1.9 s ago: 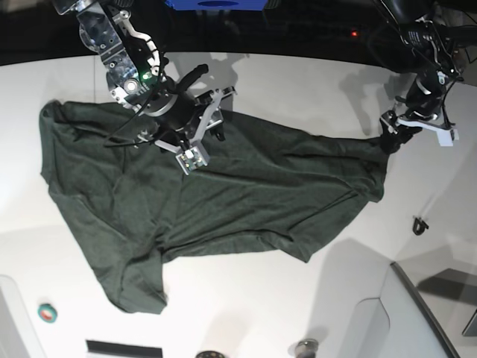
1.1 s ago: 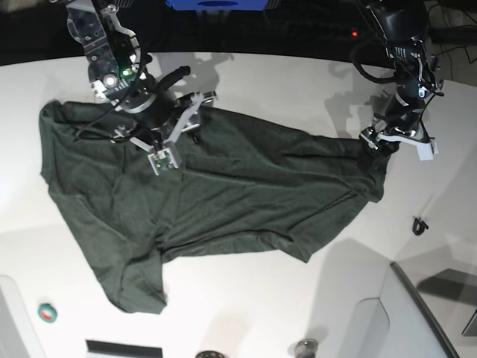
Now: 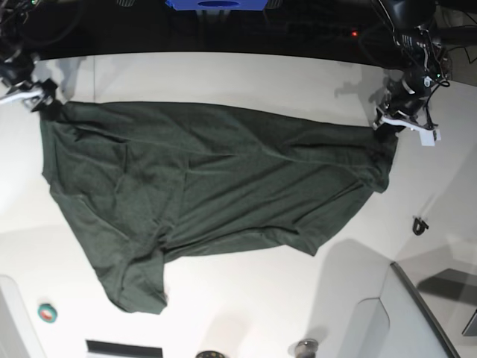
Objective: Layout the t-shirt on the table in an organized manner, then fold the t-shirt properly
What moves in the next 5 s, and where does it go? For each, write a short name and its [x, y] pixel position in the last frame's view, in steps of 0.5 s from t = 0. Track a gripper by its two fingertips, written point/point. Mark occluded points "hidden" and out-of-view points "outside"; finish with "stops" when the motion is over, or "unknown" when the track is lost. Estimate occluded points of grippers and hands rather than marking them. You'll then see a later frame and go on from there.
dark green t-shirt: [194, 185] [199, 181] [199, 181] [199, 181] [199, 180] [202, 178] [205, 176] [202, 173] [190, 205] [192, 256] [201, 214]
robot's left gripper: [382, 138]/[381, 138] [385, 135]/[384, 135] [386, 135]/[385, 135] [386, 134]/[385, 135] [389, 133]/[388, 134] [390, 129]/[389, 129] [408, 134]/[407, 135] [408, 114]/[407, 114] [366, 212]/[365, 212] [379, 301]/[378, 301] [364, 141]/[363, 141]
robot's right gripper: [54, 124]/[41, 110] [80, 117]/[66, 102] [75, 131]/[65, 114] [74, 129]/[66, 115] [73, 129]/[68, 122] [70, 125]/[69, 124] [53, 143]/[52, 142] [52, 124]/[51, 123] [42, 231]/[41, 230] outside [48, 157]/[46, 156]

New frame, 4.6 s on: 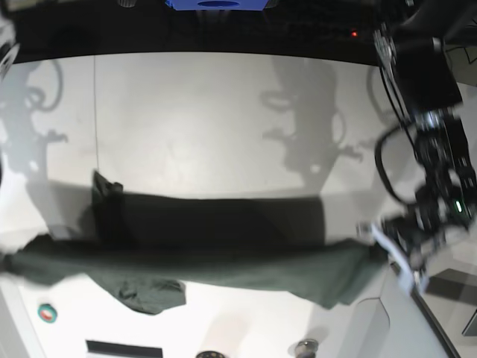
dark green t-shirt: [194, 265] [203, 201] [208, 169] [210, 157] [214, 148] stops
robot's left gripper: [375, 257]/[373, 257] [369, 130]/[368, 130] [381, 117]/[380, 117] [383, 97]/[382, 97] [390, 91]/[389, 91] [391, 86]/[389, 85] [417, 95]/[396, 94] [427, 108]/[406, 110] [390, 122]/[390, 122] [400, 114]/[400, 114] [401, 112]/[400, 112]
robot's right gripper: [11, 275]/[9, 274] [48, 145]/[47, 144] [49, 117]/[48, 117] [51, 95]/[50, 94] [60, 89]/[59, 89] [59, 93]/[48, 83] [43, 97]/[30, 86] [38, 156]/[21, 149] [64, 219]/[47, 211] [101, 236]/[82, 231] [110, 229]/[91, 224]

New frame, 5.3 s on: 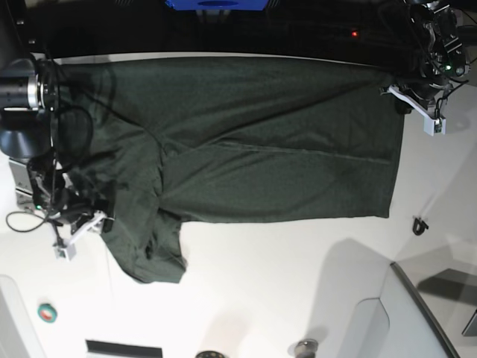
robot's left gripper: [401, 111]/[400, 111] [404, 111]/[404, 112] [411, 121]/[411, 121] [421, 116]/[421, 116] stops
robot's right gripper: [111, 231]/[91, 228] [133, 259]/[111, 259] [174, 263]/[150, 267] [170, 260]/[147, 266] [150, 264]/[150, 264] [159, 259]/[143, 261] [152, 250]/[151, 250] [148, 253]/[147, 253] [167, 200]/[166, 200] [173, 137]/[171, 137] [179, 225]/[156, 228]

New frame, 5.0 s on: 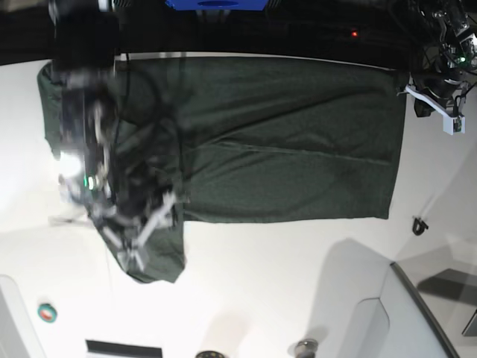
robot's left gripper: [421, 115]/[420, 115] [420, 110]/[420, 110] [421, 110]/[420, 110] [421, 110]/[420, 110] [421, 109]/[421, 109] [421, 111]/[421, 111] [421, 111]/[421, 111] [422, 110]/[422, 110] [426, 103]/[426, 103] [439, 99]/[439, 99] [439, 99]/[439, 99]
robot's right gripper: [179, 225]/[156, 228] [168, 242]/[148, 240] [168, 229]/[149, 227] [159, 223]/[158, 223] [179, 215]/[178, 216] [241, 179]/[240, 179] [292, 134]/[291, 134] [245, 170]/[226, 181] [102, 248]/[87, 244] [104, 230]/[90, 226] [95, 219]/[95, 219]

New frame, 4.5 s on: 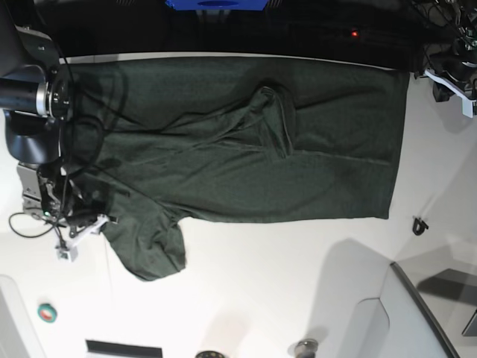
dark green t-shirt: [216, 146] [215, 146] [215, 147] [214, 147] [214, 147] [214, 147] [214, 147] [212, 146] [207, 136] [212, 130] [216, 123]
robot's left gripper: [439, 99]/[439, 99] [439, 99]/[439, 99] [440, 99]/[439, 99] [427, 151]/[427, 151] [409, 204]/[387, 209] [398, 201]/[378, 209] [382, 204]/[381, 204] [389, 203]/[388, 203] [397, 168]/[396, 168] [407, 175]/[406, 175] [416, 157]/[414, 157]
robot's right gripper: [104, 230]/[90, 226] [95, 219]/[95, 219] [84, 232]/[84, 232] [85, 232]/[84, 232] [86, 231]/[86, 231] [85, 230]/[85, 230] [85, 226]/[85, 226] [82, 236]/[82, 236] [82, 218]/[81, 218] [84, 201]/[84, 201] [91, 159]/[91, 159]

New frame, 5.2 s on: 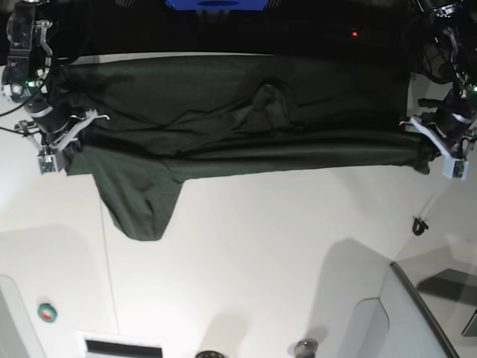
robot's left gripper: [421, 159]/[420, 158] [413, 161]/[412, 161] [400, 153]/[399, 153] [403, 155]/[402, 154] [403, 155]/[402, 155] [403, 156]/[402, 155] [412, 167]/[410, 167] [406, 164]/[405, 164] [399, 157]/[398, 156] [397, 145]/[396, 144] [397, 144]/[396, 144]
robot's right gripper: [85, 154]/[85, 154] [96, 118]/[95, 118] [107, 186]/[84, 186] [110, 200]/[92, 199] [104, 199]/[98, 198] [93, 212]/[93, 212] [90, 180]/[90, 180] [103, 117]/[103, 117] [135, 86]/[134, 86] [120, 186]/[99, 187] [141, 193]/[120, 197]

